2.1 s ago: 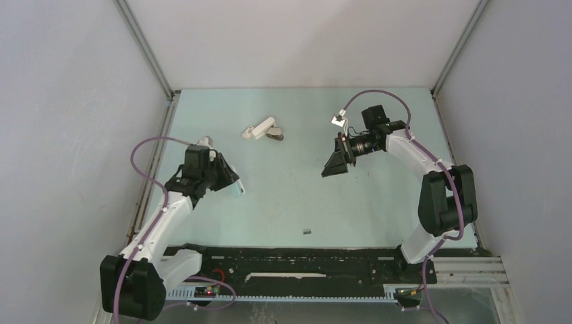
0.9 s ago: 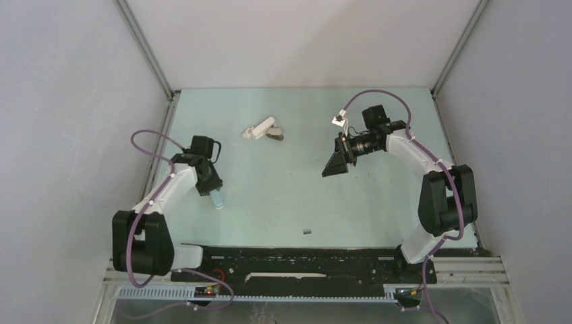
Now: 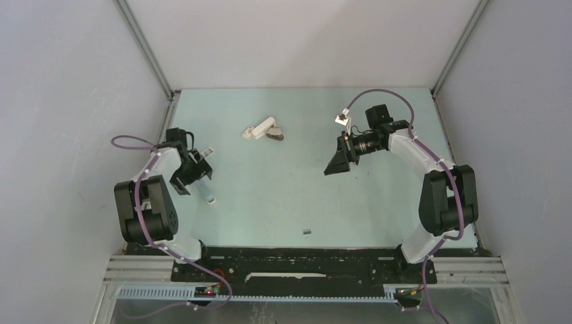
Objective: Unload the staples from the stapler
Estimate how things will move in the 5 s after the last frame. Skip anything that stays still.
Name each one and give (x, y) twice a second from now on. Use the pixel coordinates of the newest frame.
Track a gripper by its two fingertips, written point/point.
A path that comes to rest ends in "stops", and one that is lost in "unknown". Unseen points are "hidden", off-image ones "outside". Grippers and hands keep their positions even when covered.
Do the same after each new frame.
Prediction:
small beige stapler: (275, 134) (275, 134) (275, 134) (275, 134) (275, 134) (275, 134) (275, 134) (275, 134) (276, 134) (280, 140) (289, 158)
robot's left gripper: (190, 193)/(208, 179) (178, 164)/(199, 149) (188, 163)/(205, 148) (199, 170)/(214, 155) (218, 171)/(232, 157) (219, 173)/(233, 158) (219, 172)/(233, 157) (219, 172)/(233, 157) (219, 172)/(233, 157) (220, 171)/(234, 157) (231, 166)/(246, 155)
robot's right gripper: (325, 172)/(329, 165) (327, 173)/(330, 164) (322, 166)/(327, 155) (289, 136)/(300, 121) (282, 129)/(291, 115) (278, 127)/(283, 115) (278, 132)/(282, 121) (278, 136)/(282, 127) (279, 133)/(281, 130) (285, 136)/(286, 133) (294, 157)/(295, 154)

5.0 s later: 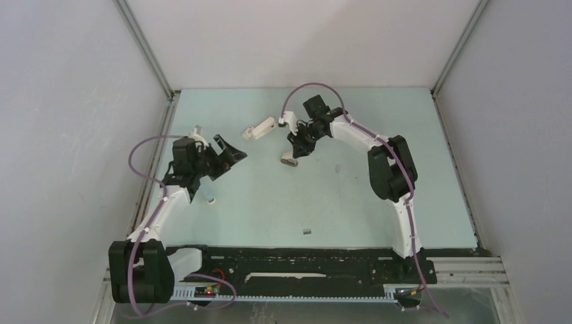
small beige stapler: (290, 158) (295, 182) (296, 183) (296, 183) (296, 183) (296, 183) (294, 183) (302, 173) (306, 167) (309, 157) (308, 150)
robot's left gripper: (231, 167)/(246, 155) (240, 165)/(256, 158) (236, 161)/(252, 155) (218, 158)/(238, 151) (208, 160)/(228, 152) (201, 161)/(222, 152) (205, 162)/(225, 153) (233, 156)/(249, 153) (264, 160)/(279, 163) (284, 156)/(297, 156) (301, 156)/(308, 156)
robot's right gripper: (294, 156)/(295, 153) (300, 180)/(301, 177) (300, 188)/(303, 174) (302, 185)/(304, 167) (295, 182)/(294, 163) (298, 187)/(298, 173) (299, 181)/(299, 179) (314, 161)/(314, 159) (312, 165)/(313, 163) (316, 156)/(317, 155) (315, 149)/(315, 149)

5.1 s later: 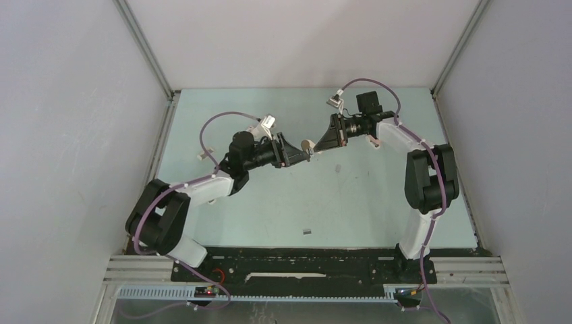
small beige stapler: (308, 149) (308, 148) (309, 148) (309, 165) (308, 174) (334, 166) (373, 161) (399, 162) (397, 157) stops
robot's left gripper: (302, 156)/(309, 156) (309, 156)/(311, 155) (306, 155)/(308, 155) (290, 163)/(293, 165) (282, 169)/(283, 169) (249, 143)/(266, 147) (212, 148)/(238, 145) (214, 149)/(239, 145) (217, 149)/(241, 145) (225, 146)/(246, 141) (230, 143)/(249, 137)
robot's right gripper: (315, 149)/(315, 149) (315, 148)/(315, 148) (317, 148)/(317, 148) (319, 164)/(320, 162) (315, 172)/(315, 170) (333, 165)/(334, 164) (381, 162)/(384, 161) (406, 160)/(409, 160) (401, 158)/(404, 158) (395, 157)/(406, 155) (396, 150)/(412, 148)

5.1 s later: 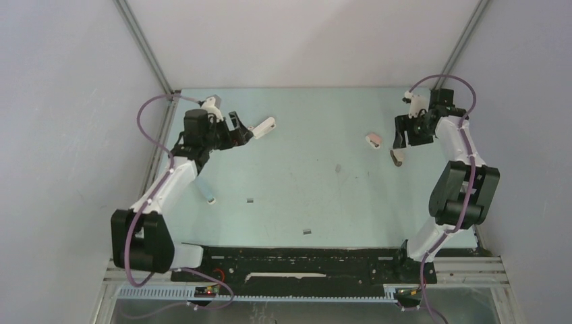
long white stapler: (264, 128) (264, 128) (264, 128) (264, 128) (264, 128) (263, 134) (262, 141) (283, 164) (299, 173) stops
robot's left gripper: (233, 138)/(251, 134) (238, 122)/(257, 124) (254, 115)/(266, 119) (255, 127)/(264, 132) (253, 131)/(261, 136) (256, 133)/(257, 134) (254, 146)/(256, 147) (273, 168)/(275, 171) (288, 177)/(291, 181) (274, 173)/(284, 183) (223, 158)/(248, 160)
robot's right gripper: (394, 147)/(410, 144) (378, 148)/(391, 145) (376, 149)/(388, 146) (376, 149)/(387, 147) (377, 149)/(388, 147) (377, 149)/(388, 146) (366, 152)/(376, 147) (343, 161)/(347, 151) (343, 172)/(343, 159) (338, 178)/(334, 160) (313, 180)/(303, 163)

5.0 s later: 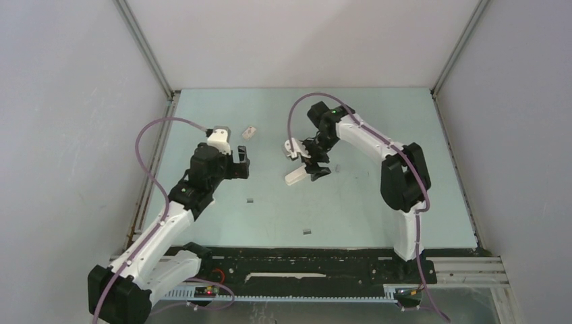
long white stapler: (298, 175) (298, 175) (299, 175) (305, 176) (311, 176) (313, 171) (313, 167) (312, 166) (310, 165) (310, 166) (318, 172)
robot's left gripper: (223, 158)/(248, 160) (219, 166)/(244, 166) (222, 167)/(246, 167) (253, 158)/(271, 160) (288, 166)/(300, 175) (299, 171)/(308, 185) (305, 173)/(310, 186) (313, 176)/(314, 181) (294, 169)/(297, 174) (292, 170)/(295, 175) (288, 153)/(301, 167)
robot's right gripper: (312, 180)/(303, 163) (305, 179)/(298, 167) (305, 176)/(302, 171) (317, 170)/(317, 164) (322, 176)/(322, 171) (322, 174)/(321, 169) (322, 172)/(320, 166) (324, 171)/(323, 165) (326, 171)/(326, 165) (323, 172)/(323, 167) (320, 175)/(319, 171)

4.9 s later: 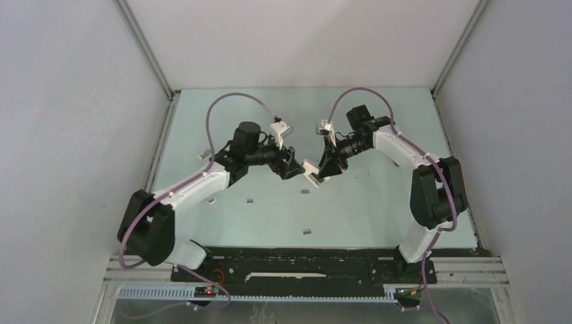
long white stapler: (315, 173) (330, 170) (377, 165) (390, 164) stops
robot's left gripper: (293, 157)/(304, 170) (246, 138)/(267, 145) (230, 141)/(253, 143) (225, 142)/(249, 143) (216, 144)/(240, 144) (216, 146)/(240, 143) (206, 146)/(229, 140) (191, 148)/(210, 135) (183, 149)/(199, 133) (176, 148)/(193, 134) (189, 154)/(198, 148)
robot's right gripper: (318, 175)/(318, 171) (336, 173)/(336, 168) (383, 168)/(387, 165) (390, 167)/(395, 164) (386, 161)/(401, 155) (369, 148)/(379, 141) (354, 153)/(359, 144) (352, 154)/(356, 146) (351, 155)/(355, 148) (349, 154)/(353, 149) (348, 154)/(351, 150)

